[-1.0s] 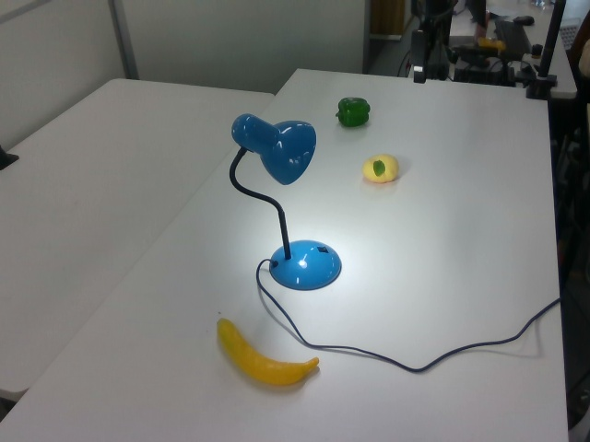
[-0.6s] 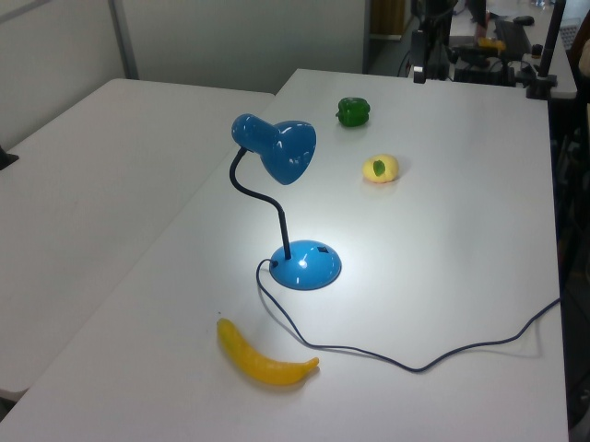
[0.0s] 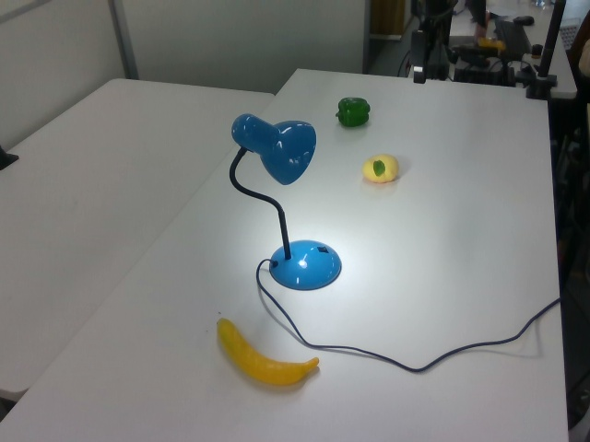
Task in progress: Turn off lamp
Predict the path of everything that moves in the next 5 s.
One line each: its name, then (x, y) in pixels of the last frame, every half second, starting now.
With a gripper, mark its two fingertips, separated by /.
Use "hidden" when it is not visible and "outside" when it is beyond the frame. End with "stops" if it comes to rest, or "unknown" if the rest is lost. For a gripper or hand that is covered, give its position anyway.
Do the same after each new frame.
gripper: (434, 64)/(420, 82) (430, 73)/(423, 84) (426, 81)/(426, 81) (412, 106)/(411, 106) (382, 143)/(382, 144) (366, 177)/(366, 177) (351, 212)/(351, 212) (336, 234)/(336, 235) (331, 244)/(331, 245) (327, 245)/(327, 245) (327, 247)/(327, 247)

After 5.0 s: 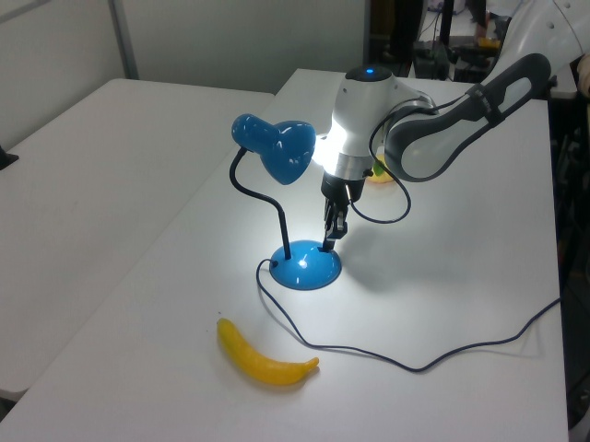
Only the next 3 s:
gripper: (327, 247)/(327, 247) (329, 249)/(329, 249) (352, 250)/(352, 250) (375, 202)/(375, 203) (404, 130)/(404, 130) (419, 86)/(419, 87) (424, 69)/(422, 73)

